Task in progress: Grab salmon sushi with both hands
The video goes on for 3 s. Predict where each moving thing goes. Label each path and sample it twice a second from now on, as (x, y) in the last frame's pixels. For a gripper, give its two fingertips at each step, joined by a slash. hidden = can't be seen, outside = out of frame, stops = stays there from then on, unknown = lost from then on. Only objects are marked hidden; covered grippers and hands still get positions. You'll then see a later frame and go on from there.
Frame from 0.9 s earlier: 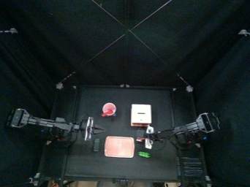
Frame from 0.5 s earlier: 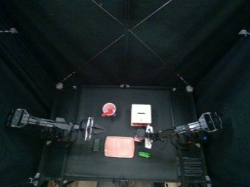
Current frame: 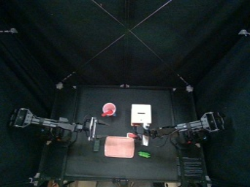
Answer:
salmon sushi: (132, 136) (129, 134) stops
robot's left gripper: (107, 126)/(105, 136) (117, 127)/(116, 136) (121, 128)/(121, 138) (126, 129)/(125, 138) (126, 128)/(126, 138) stops
robot's right gripper: (134, 139)/(134, 133) (131, 136)/(131, 131) stops

